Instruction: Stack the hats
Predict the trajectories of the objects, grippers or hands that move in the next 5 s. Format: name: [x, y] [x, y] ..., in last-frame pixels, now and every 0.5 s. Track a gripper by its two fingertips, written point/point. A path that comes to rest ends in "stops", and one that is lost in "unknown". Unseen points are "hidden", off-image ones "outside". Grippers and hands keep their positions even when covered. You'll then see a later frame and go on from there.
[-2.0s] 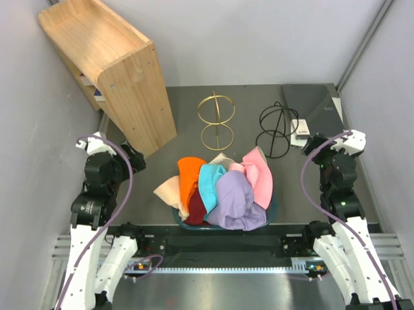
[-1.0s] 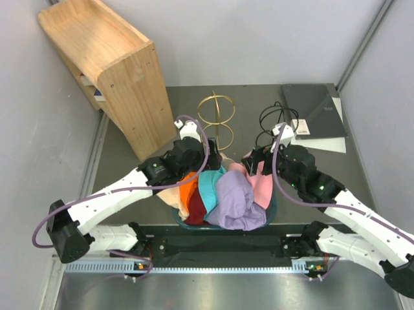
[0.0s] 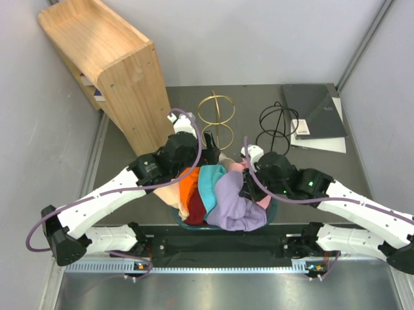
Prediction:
purple bucket hat: [235, 203] [263, 165] [282, 134] [282, 118] [280, 114] [281, 122] [279, 128] stops
robot's left gripper: [195, 153]/[219, 151] [223, 130]/[244, 136] [239, 121]/[261, 128] [229, 115]/[252, 122] [235, 115]/[258, 121] [251, 106]/[272, 110] [260, 109]/[279, 112] [259, 107]/[278, 110] [250, 101]/[271, 105] [242, 130]/[262, 140] [236, 161]/[255, 169]
robot's right gripper: [240, 193]/[240, 193] [284, 140]/[284, 140] [304, 114]/[304, 114] [289, 94]/[289, 94] [282, 84]/[282, 84] [287, 89]/[287, 89] [297, 89]/[313, 94] [297, 127]/[309, 136] [294, 139]/[305, 149] [307, 132]/[322, 142] [308, 135]/[323, 147]

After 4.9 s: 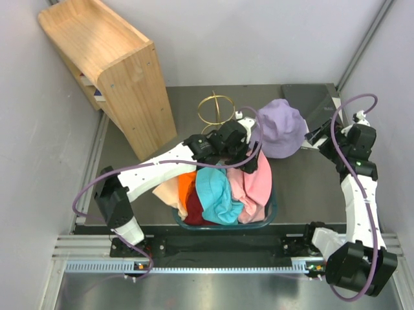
bright pink bucket hat: [257, 178] [257, 178] [259, 179] [263, 160] [228, 142] [219, 139] [220, 136] [215, 121] [212, 106] [210, 86] [208, 88]
robot's left gripper: [237, 159]/[256, 168] [239, 161]/[256, 167] [254, 165]/[257, 166] [250, 148]/[250, 148] [222, 117]/[222, 117] [219, 120]/[219, 120] [213, 119]/[213, 119] [211, 105]/[211, 105] [199, 68]/[199, 68] [209, 61]/[209, 61] [206, 56]/[206, 56]
robot's right gripper: [308, 135]/[323, 147] [308, 135]/[322, 147] [308, 132]/[322, 143] [296, 110]/[310, 116] [270, 116]/[280, 119] [257, 126]/[266, 131] [238, 135]/[246, 140] [230, 114]/[230, 114] [229, 86]/[229, 86] [230, 83]/[230, 83] [230, 79]/[230, 79]

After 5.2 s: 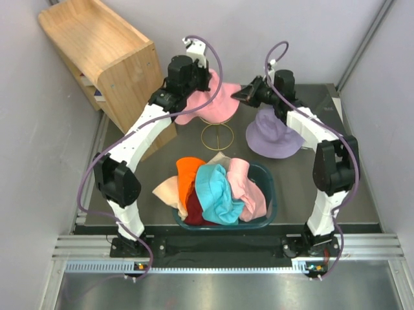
bright pink bucket hat: [209, 99] [215, 108] [219, 106] [225, 115] [227, 112] [223, 114] [216, 118] [208, 122] [203, 124] [200, 125] [200, 125]
gold wire hat stand: [217, 121] [220, 123] [223, 125] [224, 125] [224, 125] [223, 125] [218, 126] [213, 126] [207, 128] stops
robot's left gripper: [210, 75]/[210, 75] [207, 84]/[219, 87] [203, 86]/[218, 88] [215, 97]/[225, 97] [208, 91]/[228, 91] [197, 76]/[220, 76] [188, 74]/[212, 75] [184, 73]/[208, 73] [182, 84]/[206, 84] [179, 87]/[203, 87] [214, 128]/[237, 137]
robot's right gripper: [232, 96]/[232, 96] [240, 107]/[240, 107] [243, 105]/[243, 105] [246, 110]/[246, 110] [250, 99]/[250, 99] [247, 106]/[247, 106] [246, 114]/[246, 114] [233, 122]/[233, 122] [226, 119]/[237, 118] [230, 101]/[249, 101] [253, 113]/[272, 114]

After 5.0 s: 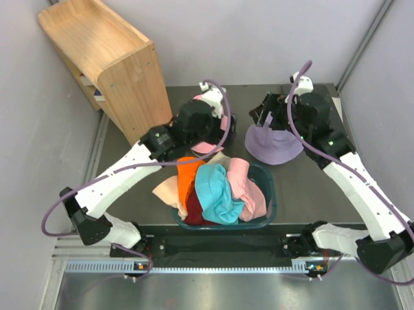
pale pink bucket hat: [246, 191] [246, 191] [247, 191] [240, 168] [233, 152] [228, 147] [226, 146] [223, 134] [246, 119] [259, 118] [270, 121]
robot's left gripper: [210, 125]/[234, 133] [226, 158]/[248, 164] [230, 175]/[245, 178] [229, 163]/[229, 163] [216, 142]/[216, 142] [219, 135]/[219, 135] [218, 134]/[218, 134] [218, 124]/[218, 124] [230, 103]/[230, 103] [250, 98]/[250, 98] [266, 100]/[267, 100]
robot's right gripper: [251, 111]/[271, 112] [265, 128]/[284, 132] [268, 133]/[286, 138] [256, 135]/[274, 130] [238, 127]/[243, 111] [236, 141]/[238, 126] [237, 141]/[243, 128] [241, 136]/[241, 136] [267, 120]/[267, 120] [286, 117]/[286, 117] [301, 119]/[301, 119]

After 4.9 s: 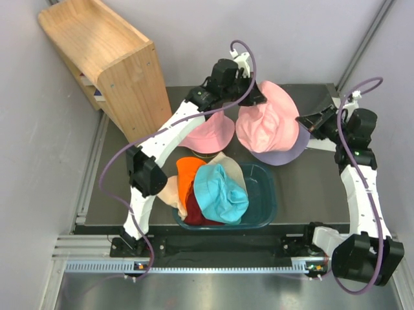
pale pink bucket hat: [268, 119] [275, 127] [278, 131] [278, 131] [278, 131] [280, 133] [280, 132] [278, 131] stops
robot's left gripper: [263, 99]/[263, 99] [259, 89]/[273, 88] [251, 95]/[266, 98] [259, 118]/[274, 125] [265, 122]/[279, 130] [275, 121]/[275, 121] [272, 117]/[272, 117] [263, 108]/[270, 110] [241, 103]/[259, 104] [242, 101]/[261, 103] [227, 109]/[249, 117]
robot's right gripper: [298, 118]/[298, 118] [310, 125]/[310, 125] [313, 127]/[313, 127] [312, 128]/[312, 128] [312, 127]/[312, 127] [312, 128]/[312, 128] [312, 128]/[312, 128] [310, 130]/[310, 130] [309, 134]/[309, 134] [307, 132]/[309, 134] [321, 99]/[335, 111]

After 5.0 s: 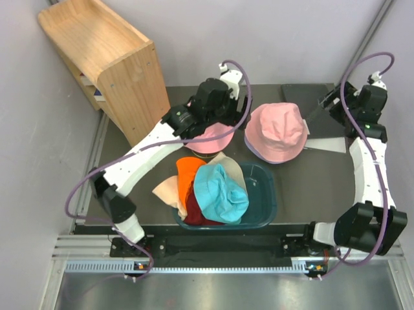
turquoise bucket hat: [220, 195] [220, 195] [221, 197] [232, 156] [218, 143] [223, 135] [228, 126] [256, 120] [281, 115] [279, 121] [280, 121]
robot's left gripper: [227, 109]/[249, 117] [216, 173]/[238, 178] [223, 186]/[224, 186] [224, 140]/[224, 140] [219, 130]/[219, 130] [217, 127]/[217, 127] [226, 115]/[226, 115] [269, 93]/[269, 93] [274, 99]/[274, 99] [247, 104]/[265, 104] [238, 127]/[254, 125]
robot's right gripper: [321, 99]/[335, 111] [307, 99]/[321, 110] [302, 101]/[317, 111] [264, 113]/[277, 110] [222, 143]/[233, 133] [223, 143]/[232, 135] [240, 128]/[240, 128] [291, 102]/[291, 102] [299, 104]/[299, 104] stops

